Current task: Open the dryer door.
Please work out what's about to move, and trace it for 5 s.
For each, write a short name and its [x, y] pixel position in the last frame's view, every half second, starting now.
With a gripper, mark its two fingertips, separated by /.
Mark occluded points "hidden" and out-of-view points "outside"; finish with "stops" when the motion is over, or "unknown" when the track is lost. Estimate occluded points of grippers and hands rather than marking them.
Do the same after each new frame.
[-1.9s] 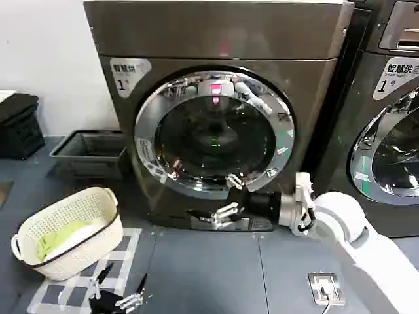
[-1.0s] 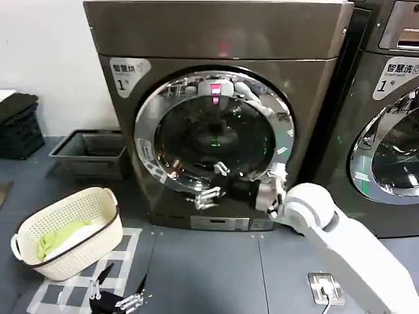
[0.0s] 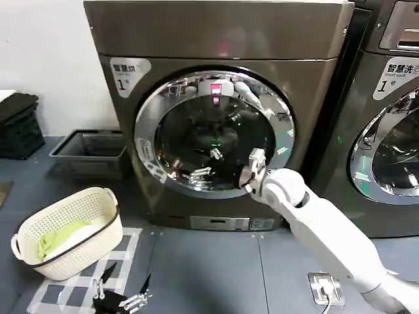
left gripper: [117, 262]/[151, 273] [118, 262]/[152, 273] [119, 261]/[152, 273] [119, 261]/[153, 272] [120, 261]/[154, 272] [122, 261]/[156, 272] [124, 261]/[158, 272] [126, 262]/[160, 272] stops
right gripper: [173, 173]/[194, 150] [170, 171]/[192, 148] [162, 171]/[186, 150] [155, 170]/[180, 152] [147, 169]/[173, 152] [139, 165]/[166, 149] [135, 163]/[162, 148] [133, 163]/[159, 147] [130, 164]/[157, 148] [128, 163]/[155, 147] [127, 163]/[154, 146]

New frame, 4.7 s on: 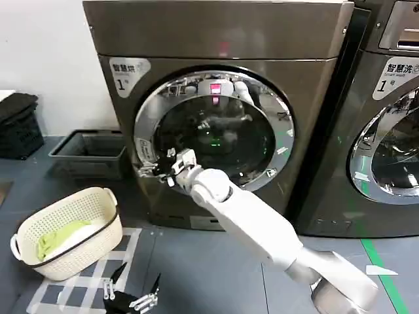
round chrome and glass dryer door: [215, 135] [215, 135] [215, 134] [214, 135] [209, 137] [206, 140] [206, 147] [208, 156] [211, 166] [217, 176] [225, 186]
left gripper: [127, 262]/[161, 273] [128, 262]/[162, 273] [129, 262]/[163, 274] [129, 262]/[162, 274] [126, 262]/[159, 274] [116, 259]/[149, 269] [92, 248]/[127, 254] [71, 225]/[107, 230] [71, 202]/[105, 208] [95, 186]/[126, 196] [128, 174]/[156, 189]
right gripper: [128, 163]/[154, 147] [127, 163]/[153, 146] [126, 162]/[153, 146] [123, 166]/[151, 148] [119, 174]/[147, 153] [116, 184]/[144, 159] [118, 200]/[145, 170] [126, 223]/[151, 186] [139, 248]/[161, 204] [160, 275]/[174, 220] [185, 300]/[189, 234]

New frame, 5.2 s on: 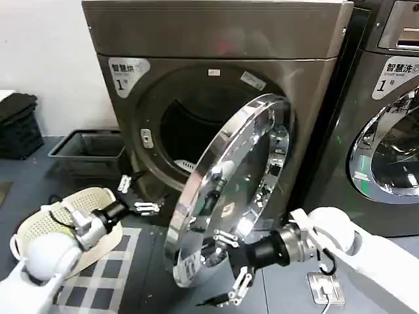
round chrome and glass dryer door: [228, 190] [234, 194] [237, 197] [263, 206] [305, 215] [333, 216] [353, 214] [368, 207] [374, 193] [375, 184] [374, 180]
left gripper: [146, 171]/[168, 194] [174, 179]/[195, 215] [199, 186]/[218, 218] [220, 191]/[243, 223] [243, 195]/[265, 228] [268, 199]/[287, 233] [292, 203]/[311, 240] [313, 196]/[329, 235] [324, 186]/[338, 224] [331, 184]/[345, 219] [336, 182]/[351, 216]
right gripper: [195, 305]/[198, 237] [221, 306]/[215, 243] [247, 285]/[246, 233] [273, 271]/[277, 227] [321, 273]/[328, 232] outside outside outside outside outside outside

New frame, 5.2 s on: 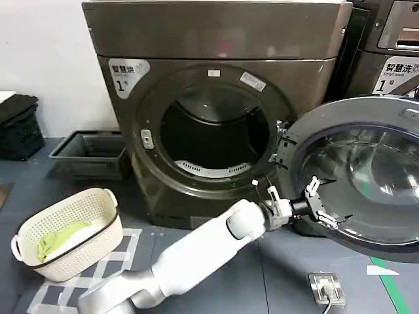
left gripper: [337, 181]/[353, 215] [330, 182]/[347, 216] [322, 183]/[341, 217] [255, 185]/[280, 208] [170, 191]/[194, 201] [108, 202]/[136, 196] [62, 222]/[96, 200] [46, 234]/[85, 205] [37, 240]/[75, 206] [29, 248]/[64, 212] [20, 256]/[52, 218]

